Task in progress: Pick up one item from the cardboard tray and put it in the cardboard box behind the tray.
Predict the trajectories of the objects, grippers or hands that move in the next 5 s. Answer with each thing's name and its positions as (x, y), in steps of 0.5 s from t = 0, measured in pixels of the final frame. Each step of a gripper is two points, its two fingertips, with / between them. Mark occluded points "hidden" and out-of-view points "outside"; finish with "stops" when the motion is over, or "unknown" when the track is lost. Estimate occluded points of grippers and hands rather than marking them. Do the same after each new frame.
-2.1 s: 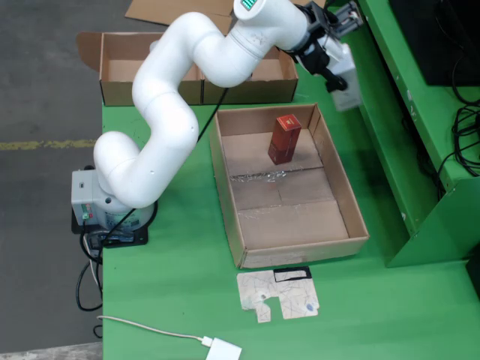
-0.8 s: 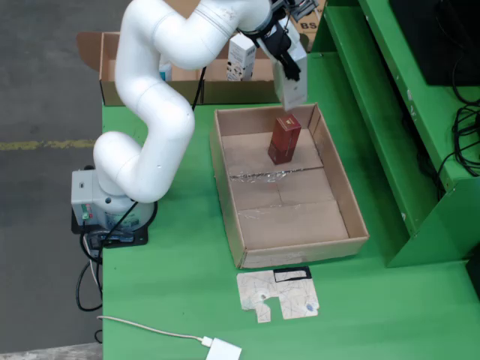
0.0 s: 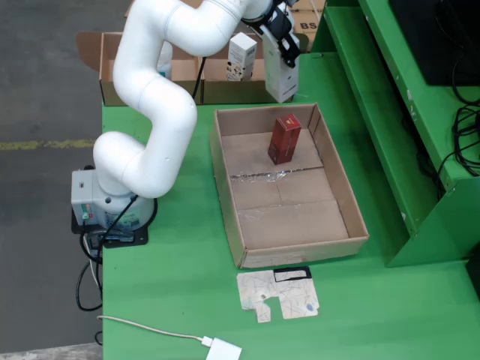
plain white carton: (281, 65) (297, 53) (336, 36) (339, 19) (335, 9) (327, 2) (320, 0) (315, 0) hidden hidden hidden
black two-finger gripper: (292, 65)/(277, 57) (307, 50)/(292, 47) (338, 28)/(326, 32) (338, 14)/(328, 19) (335, 4)/(324, 9) outside outside outside outside outside outside

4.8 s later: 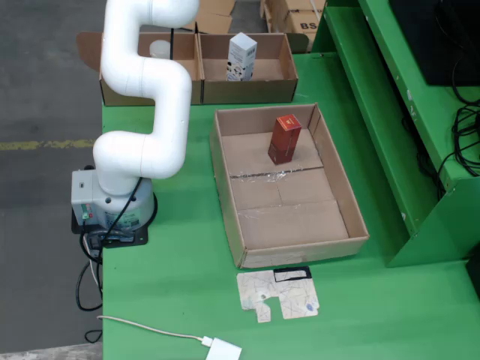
plain white carton: hidden hidden hidden hidden (271, 0) (267, 1) (262, 5) (262, 11) (262, 17) (262, 22) (263, 27)

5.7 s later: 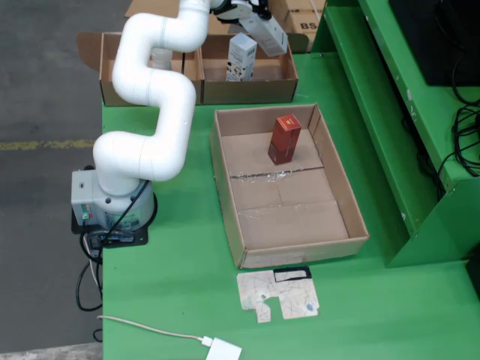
plain white carton: (264, 33) (265, 38) (266, 44) stops
black two-finger gripper: (268, 16)/(252, 24) (269, 22)/(253, 30) (269, 29)/(253, 35) stops

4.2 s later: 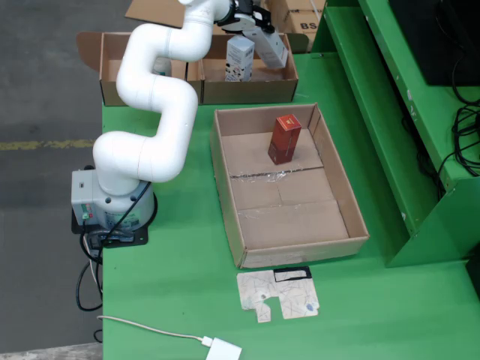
plain white carton: (267, 45) (267, 45) (267, 46) (267, 46) (267, 46) (272, 52) (278, 57) stops
black two-finger gripper: (271, 31)/(254, 38) (271, 31)/(254, 38) (272, 31)/(255, 38) (272, 31)/(255, 38) (272, 32)/(255, 39) (278, 30)/(247, 37) (283, 28)/(239, 35) (284, 29)/(237, 34) (284, 30)/(237, 35) (284, 31)/(237, 35) (285, 25)/(238, 35)

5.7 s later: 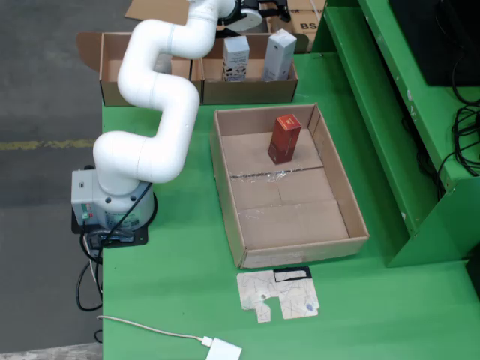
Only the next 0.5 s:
white carton with black pattern: (235, 61) (240, 70)
black two-finger gripper: (287, 18)/(239, 35) (297, 9)/(249, 31)

